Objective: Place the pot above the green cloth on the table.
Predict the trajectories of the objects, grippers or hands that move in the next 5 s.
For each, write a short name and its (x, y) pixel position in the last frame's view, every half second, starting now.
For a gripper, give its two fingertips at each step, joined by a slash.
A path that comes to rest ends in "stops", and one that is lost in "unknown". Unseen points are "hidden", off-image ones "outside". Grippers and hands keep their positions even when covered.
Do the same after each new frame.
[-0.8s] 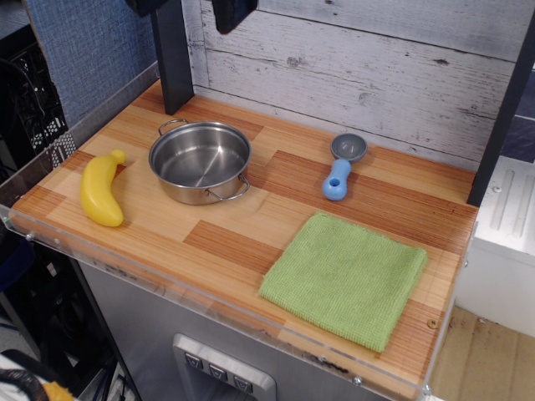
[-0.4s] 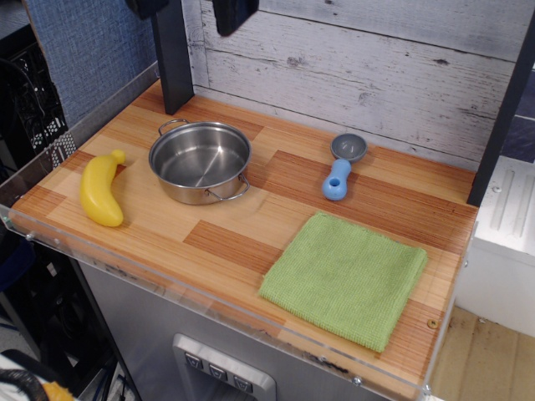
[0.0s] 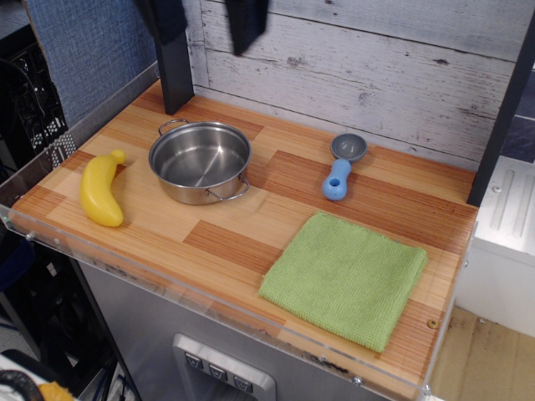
silver metal pot: (201, 162) (201, 162) (201, 162) (201, 162) (201, 162) (205, 159) (209, 155) (220, 159) (285, 166) (329, 185) (314, 239)
black robot gripper: (165, 43)/(238, 53) (134, 56)/(201, 67) (141, 85)/(202, 96) (204, 136)/(261, 149) (217, 161)/(271, 172) (231, 167)/(266, 175) (244, 161)/(260, 168) (252, 155)/(269, 162) (322, 164)/(339, 171) (368, 187)/(385, 196) (354, 243)/(373, 252)

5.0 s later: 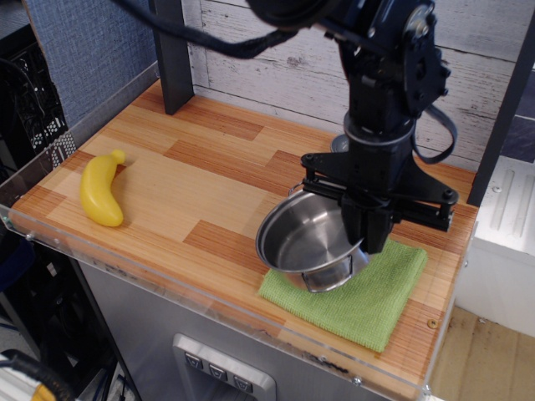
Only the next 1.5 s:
silver metal pot: (314, 239) (326, 242) (340, 253) (346, 257)
black robot gripper: (354, 243)/(373, 252) (363, 246)/(383, 255) (350, 201)/(409, 215) (318, 124)/(395, 133)

